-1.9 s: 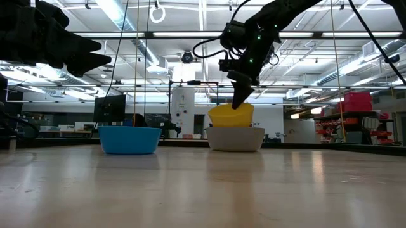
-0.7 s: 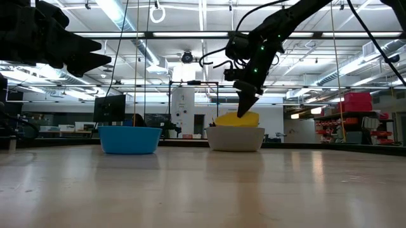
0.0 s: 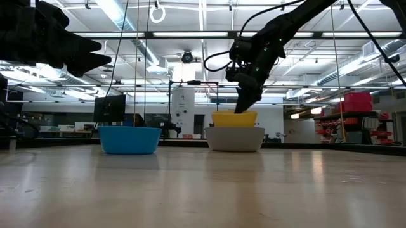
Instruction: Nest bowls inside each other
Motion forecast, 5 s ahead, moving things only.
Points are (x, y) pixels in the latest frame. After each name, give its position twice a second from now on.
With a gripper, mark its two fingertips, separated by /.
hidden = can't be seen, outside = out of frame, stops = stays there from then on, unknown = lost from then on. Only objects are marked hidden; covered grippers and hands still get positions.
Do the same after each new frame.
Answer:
yellow bowl: (234, 122) (235, 122) (235, 122) (235, 127) (235, 132) (235, 136) hidden hidden hidden hidden hidden
robot's left gripper: (111, 62)/(102, 50) (111, 62)/(102, 50) (111, 62)/(102, 50) (111, 62)/(102, 50) (111, 62)/(102, 50) (111, 62)/(102, 50) (111, 62)/(102, 50) (112, 70)/(103, 59) (114, 75)/(107, 66) stops
robot's right gripper: (237, 115)/(237, 115) (239, 115)/(239, 115) (239, 115)/(239, 115) (238, 114)/(240, 116) (237, 116)/(237, 116) (239, 124)/(239, 124) (233, 120)/(235, 122) (202, 93)/(202, 98) (240, 10)/(237, 17) (306, 38)/(301, 43) (327, 37)/(321, 41)

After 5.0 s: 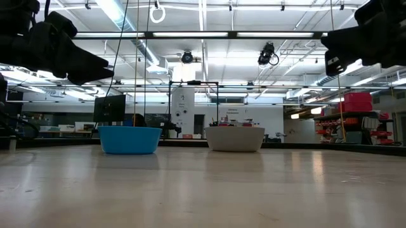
blue bowl: (129, 139) (129, 139) (129, 139) (129, 139) (129, 139) (129, 139) (129, 139) (125, 139) (139, 119) (167, 88) (195, 82)
robot's left gripper: (114, 75)/(109, 65) (114, 76)/(108, 67) (114, 76)/(108, 67) (114, 77)/(109, 67) (111, 108)/(108, 101) (119, 120)/(120, 115) (125, 134)/(129, 130) (131, 133)/(133, 131) (142, 122)/(142, 122) (174, 88)/(174, 88) (194, 68)/(194, 68)
robot's right gripper: (327, 37)/(321, 41) (337, 19)/(330, 23) (345, 26)/(338, 29) (334, 51)/(329, 54) (334, 58)/(328, 62) stops

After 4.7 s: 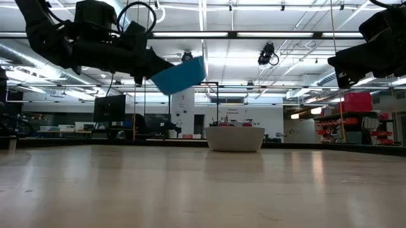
blue bowl: (179, 76) (206, 85) (229, 96) (229, 108) (228, 116) (229, 119) (230, 122) (231, 124) (231, 125) stops
robot's left gripper: (179, 69)/(179, 69) (214, 80)/(214, 80) (226, 90)/(227, 90) (224, 104)/(224, 103) (226, 109)/(226, 109) (227, 110)/(227, 110) (228, 112)/(228, 112) (229, 114)/(229, 114) (228, 115)/(229, 115) (229, 115)/(231, 114) (229, 115)/(234, 113)
robot's right gripper: (336, 58)/(329, 63) (336, 61)/(328, 66) (335, 71)/(328, 76) (336, 72)/(328, 77) (336, 71)/(327, 77) (337, 71)/(327, 77) (337, 70)/(326, 78) (338, 70)/(325, 78) (339, 69)/(325, 79) stops

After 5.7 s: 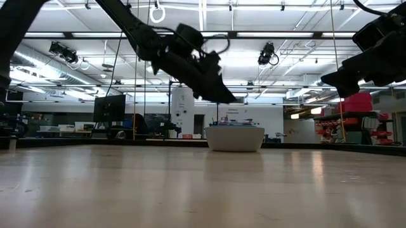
robot's left gripper: (229, 101)/(235, 98) (182, 66)/(182, 57) (81, 70)/(54, 43) (22, 80)/outside outside outside outside outside outside outside (93, 83)/(92, 82)
robot's right gripper: (343, 67)/(322, 81) (346, 66)/(324, 81) (344, 67)/(325, 80) (343, 68)/(326, 79) (347, 65)/(331, 76) stops

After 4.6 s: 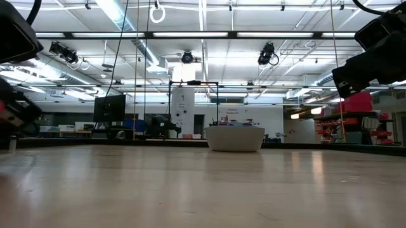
red bowl: hidden (71, 61) (172, 54) (183, 67) (223, 72) (235, 94) (230, 105) (228, 111) (230, 115) (232, 117) (233, 120)
robot's left gripper: outside (114, 61)/(114, 60) (179, 52)/(179, 51) (184, 63)/(184, 63) (221, 67)/(221, 67) (231, 91)/(231, 91) (227, 100)/(227, 99) (224, 106)/(224, 106) (228, 108)/(228, 108) (228, 112)/(228, 112) (231, 110)/(231, 110)
robot's right gripper: (347, 65)/(334, 74) (348, 64)/(332, 75) (350, 64)/(331, 75) (352, 63)/(330, 76) (354, 62)/(329, 76) (357, 64)/(330, 80) (358, 66)/(330, 82) (355, 67)/(331, 81) (354, 68)/(333, 80) (352, 69)/(334, 80) (351, 70)/(335, 79)

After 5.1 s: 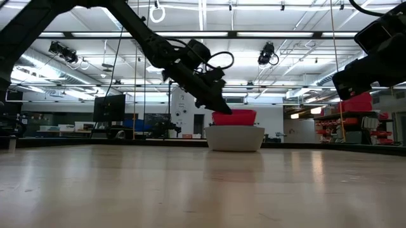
red bowl: (233, 120) (233, 123) (234, 124) (235, 125) (235, 125) (235, 125) (235, 126) (236, 131) stops
robot's left gripper: (232, 113)/(232, 113) (233, 116)/(233, 116) (233, 116)/(233, 116) (235, 114)/(239, 112) (233, 109)/(241, 108) (234, 108)/(237, 107) (232, 115)/(232, 115) (232, 114)/(232, 114) (257, 92)/(257, 92) (236, 28)/(237, 28) outside
robot's right gripper: (351, 70)/(336, 78) (353, 68)/(339, 77) (352, 69)/(340, 76) (352, 69)/(340, 77) (354, 68)/(339, 77) (355, 67)/(338, 78) (356, 66)/(336, 79) (359, 64)/(336, 79) (365, 61)/(337, 78) (391, 26)/(349, 52) outside

